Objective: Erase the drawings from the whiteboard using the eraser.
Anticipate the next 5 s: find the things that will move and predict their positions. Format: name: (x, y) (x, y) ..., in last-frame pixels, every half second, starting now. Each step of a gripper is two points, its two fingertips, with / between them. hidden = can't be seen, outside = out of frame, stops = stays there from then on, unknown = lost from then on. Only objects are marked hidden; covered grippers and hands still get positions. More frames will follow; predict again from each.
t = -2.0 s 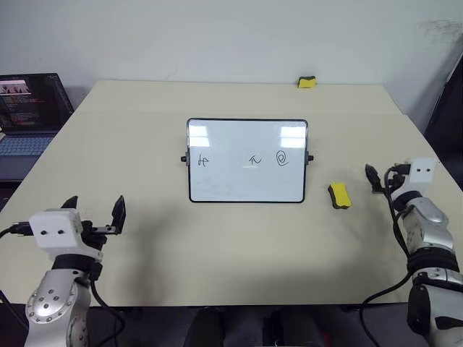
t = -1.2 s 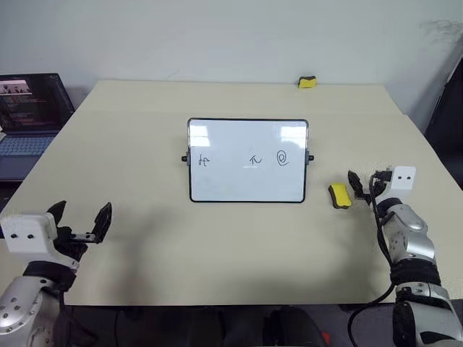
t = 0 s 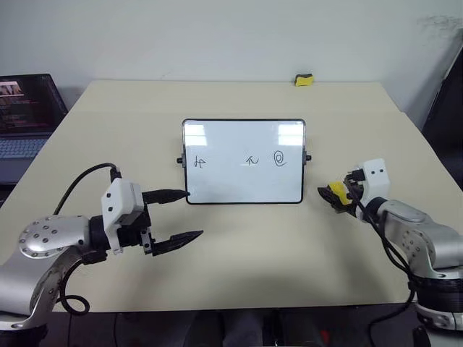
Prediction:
yellow and black eraser: (339, 195) (339, 195) (339, 195) (339, 195) (341, 194) (345, 192) (343, 184) (314, 166) (289, 151) (282, 158) (283, 157)
left gripper: (190, 194)/(203, 231) (202, 197)/(211, 237) (201, 195)/(210, 235) (207, 188)/(216, 226) (217, 184)/(227, 220) (220, 189)/(230, 225) (217, 182)/(229, 216) (210, 176)/(225, 209) (205, 172)/(222, 203) stops
right gripper: (318, 188)/(347, 177) (326, 184)/(354, 179) (325, 187)/(352, 179) (327, 187)/(348, 182) (329, 186)/(347, 182) (333, 184)/(351, 179) (332, 177)/(350, 170) (302, 164)/(318, 155) (276, 150)/(292, 140) (270, 157)/(284, 147) (272, 156)/(286, 146)

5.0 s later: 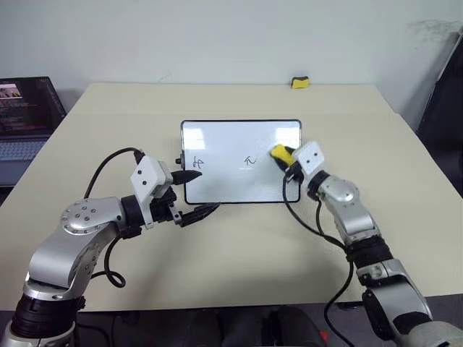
yellow and black eraser: (283, 157) (287, 153) (282, 186) (291, 201) (278, 158) (254, 153) (247, 185) (249, 156) (237, 195) (254, 141) (237, 179)
left gripper: (203, 173)/(221, 203) (203, 174)/(221, 204) (203, 176)/(221, 206) (176, 179)/(200, 203) (170, 179)/(197, 198) (171, 173)/(198, 193) (175, 172)/(202, 192) (189, 161)/(214, 184) (192, 165)/(216, 187) (190, 168)/(214, 190) (187, 167)/(211, 188)
right gripper: (272, 156)/(286, 146) (276, 152)/(290, 142) (271, 187)/(281, 175) (276, 205)/(287, 190) (265, 160)/(276, 147) (244, 155)/(253, 142) (236, 189)/(243, 175) (239, 158)/(249, 144) (226, 200)/(234, 186) (245, 142)/(256, 130) (227, 181)/(237, 168)

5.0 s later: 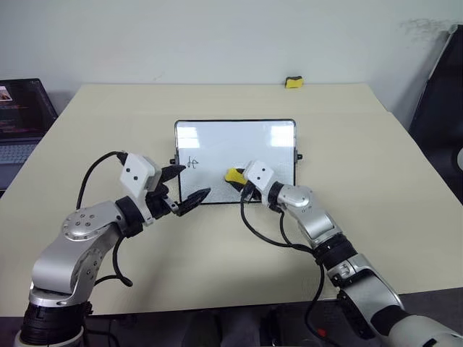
yellow and black eraser: (237, 179) (224, 169) (210, 159) (195, 154) (198, 162) (200, 167) (202, 154) (203, 155) (218, 161) (252, 170) (286, 178)
left gripper: (187, 167)/(211, 188) (172, 168)/(199, 185) (158, 168)/(187, 183) (149, 170)/(179, 182) (156, 171)/(183, 186) (158, 172)/(185, 187) (159, 173)/(186, 187) (160, 173)/(187, 188) (165, 173)/(192, 189) (177, 171)/(202, 191) (189, 169)/(211, 193)
right gripper: (227, 181)/(237, 168) (214, 173)/(222, 159) (200, 165)/(207, 149) (186, 160)/(191, 144) (189, 169)/(192, 153) (191, 174)/(192, 158) (192, 160)/(193, 142) (192, 160)/(193, 144) (206, 167)/(210, 152) (240, 172)/(249, 160) (274, 177)/(289, 169)

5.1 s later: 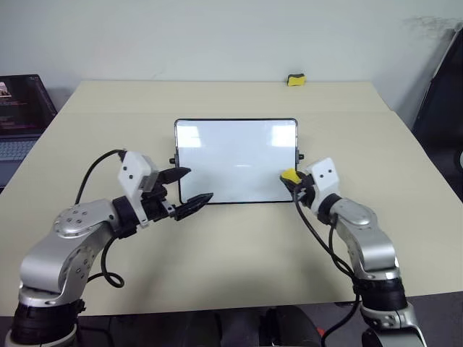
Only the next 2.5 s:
yellow and black eraser: (293, 180) (326, 197) (330, 205) (329, 207) (332, 207) (333, 207)
left gripper: (192, 169)/(213, 194) (246, 184)/(256, 217) (261, 194)/(267, 229) (263, 195)/(269, 231) (199, 190)/(221, 209) (147, 194)/(183, 197)
right gripper: (281, 178)/(297, 171) (314, 192)/(332, 185) (318, 198)/(337, 189) (313, 200)/(339, 188) (294, 201)/(320, 188) (287, 202)/(313, 189)

